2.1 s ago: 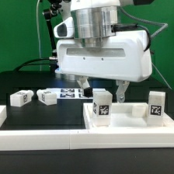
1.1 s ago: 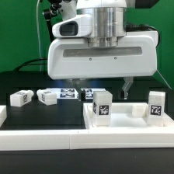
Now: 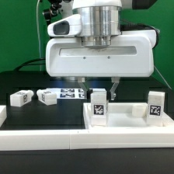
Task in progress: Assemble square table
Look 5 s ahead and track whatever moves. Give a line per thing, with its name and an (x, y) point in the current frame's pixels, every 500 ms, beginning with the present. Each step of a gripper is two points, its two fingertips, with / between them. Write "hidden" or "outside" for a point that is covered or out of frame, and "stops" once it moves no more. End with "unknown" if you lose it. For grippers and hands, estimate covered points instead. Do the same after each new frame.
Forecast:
gripper: (92, 99)/(107, 99) (93, 98)/(106, 100) (96, 97)/(103, 100) (95, 98)/(101, 101) (88, 96)/(112, 101) (85, 98)/(115, 100) (86, 100)/(119, 99) (85, 101)/(116, 98) (91, 100)/(109, 99) (91, 100)/(106, 100) (95, 99)/(108, 100)

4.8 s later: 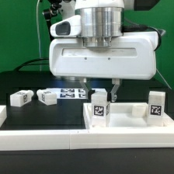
white tagged table leg: (101, 110) (101, 110) (101, 110) (101, 110) (101, 110) (101, 110) (100, 109) (99, 109) (98, 109) (97, 109) (96, 108)
white tagged table leg: (156, 109) (156, 109) (156, 109) (156, 109) (156, 109) (156, 109) (155, 109) (154, 109) (153, 109) (152, 109) (151, 109)
gripper: (93, 99)/(107, 100) (96, 98)/(107, 101) (97, 98)/(104, 101) (97, 98)/(104, 101) (88, 97)/(112, 102) (84, 99)/(115, 101) (83, 101)/(117, 100) (82, 102)/(114, 100) (90, 101)/(105, 100) (90, 101)/(105, 101) (89, 99)/(103, 101)

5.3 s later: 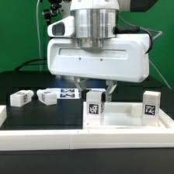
gripper: (87, 99)/(103, 101) (82, 95)/(111, 99) (96, 92)/(118, 95) (96, 93)/(115, 96) (100, 96)/(115, 99) (103, 97)/(113, 100) (108, 98)/(112, 103) (110, 100)/(114, 105) (107, 106)/(111, 112) (107, 109)/(110, 114) (109, 111)/(109, 112)

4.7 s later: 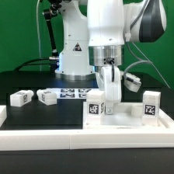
white square tabletop: (122, 118) (123, 118) (121, 118) (119, 117) (114, 116) (111, 115) (109, 114) (107, 112) (108, 111) (110, 109) (106, 108)
white tagged table leg: (95, 108) (98, 109) (97, 109) (98, 109) (100, 108) (104, 108) (115, 105) (125, 103) (133, 100) (138, 97) (138, 94)
white tagged table leg: (151, 108) (153, 108) (152, 108) (151, 107) (148, 103) (144, 101) (141, 96) (137, 92) (132, 89) (123, 88) (113, 86)
gripper: (108, 110)/(109, 113) (107, 111)/(107, 112) (105, 111)/(106, 112) (100, 111)/(101, 112) (92, 110)/(93, 111) (84, 110)/(86, 111) (75, 110)/(77, 111) (73, 111)/(75, 111) (76, 111)/(78, 111) stops

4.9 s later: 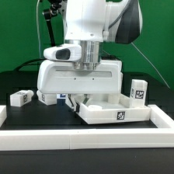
white square tabletop: (107, 108) (102, 106) (92, 104) (94, 105) (96, 106) (97, 106) (103, 108) (112, 111) (121, 114) (122, 116) (122, 117)
white tagged table leg: (138, 94) (135, 92) (126, 89) (110, 88) (94, 87) (78, 86) (79, 87) (84, 90) (91, 93) (92, 95) (93, 97)
white tagged table leg: (115, 86) (105, 85) (89, 83) (100, 85) (111, 86) (122, 88) (125, 90) (132, 92) (138, 94) (138, 95) (138, 97)
gripper: (78, 111)/(80, 111) (78, 111)/(80, 111) (77, 110)/(79, 110) (88, 112)/(89, 111) (88, 113)/(89, 113) (98, 114)/(99, 113) (107, 118)/(107, 118) (122, 121)/(121, 120) (133, 125)/(132, 124) (133, 128)/(129, 122) (111, 110)/(109, 103)

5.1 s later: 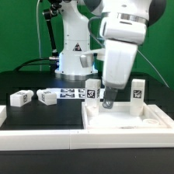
gripper: (108, 106)/(107, 100) (101, 103)/(105, 98) (90, 101)/(106, 97) (71, 93)/(87, 88) (41, 83)/(60, 79) (47, 86)/(65, 82) (51, 89)/(67, 85) (50, 92)/(66, 88) (56, 95)/(74, 92) (51, 96)/(69, 90) (49, 92)/(67, 86)

